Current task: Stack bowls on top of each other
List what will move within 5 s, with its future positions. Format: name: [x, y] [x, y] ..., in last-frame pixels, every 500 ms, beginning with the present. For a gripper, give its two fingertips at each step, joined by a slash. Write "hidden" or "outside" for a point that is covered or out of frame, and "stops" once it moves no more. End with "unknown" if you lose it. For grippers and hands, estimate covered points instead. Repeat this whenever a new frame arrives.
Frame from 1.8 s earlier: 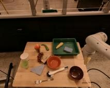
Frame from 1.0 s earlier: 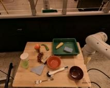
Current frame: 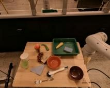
robot's right gripper: [85, 65]/[82, 52] [85, 65]/[82, 52] [85, 65]/[82, 52] [85, 65]/[82, 52] [85, 65]/[82, 53] [84, 68]/[80, 55] [84, 71]/[79, 58] [84, 75]/[78, 62] [84, 77]/[77, 64] [84, 79]/[77, 66] [85, 79]/[76, 67]

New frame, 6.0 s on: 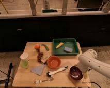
dark brown bowl: [76, 73] [76, 73] [76, 73] [76, 73] [76, 73] [77, 72] [78, 71] [76, 70] [74, 69] [72, 67] [70, 66]
robot's right gripper: [85, 79]/[75, 67] [85, 79]/[75, 68] [85, 79]/[74, 68] [87, 82]/[76, 70] [87, 83]/[76, 72] [84, 81]/[78, 75] [82, 78]/[81, 77] [83, 77]/[82, 76] [83, 75]/[83, 75] [82, 74]/[81, 73] [81, 72]/[80, 71]

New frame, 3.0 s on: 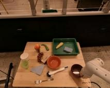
dark brown bowl: [78, 71] [76, 70] [74, 69] [72, 67] [70, 66] [68, 65] [66, 64] [64, 63] [62, 61] [60, 60] [59, 59]
robot's right gripper: [82, 78]/[81, 77] [83, 77]/[82, 76] [83, 75]/[83, 75] [82, 74]/[81, 73] [81, 72]/[80, 71] [78, 69]/[78, 69] [76, 68]/[75, 67] [72, 66]/[72, 65] [69, 65]/[69, 64] [66, 64]/[65, 63] [65, 63]/[64, 63]

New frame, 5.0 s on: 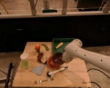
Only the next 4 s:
dark brown bowl: [59, 59] [58, 59] [58, 59] [57, 59] [57, 59] [56, 59] [56, 59] [55, 60] [55, 60]
robot's right gripper: [65, 63]/[64, 63] [64, 63]/[63, 63] [63, 63]/[63, 63] [63, 64]/[62, 64] [63, 64]/[63, 64] [64, 64]/[63, 64] [63, 64]/[63, 64] [63, 64]/[62, 64] [61, 63]/[60, 63]

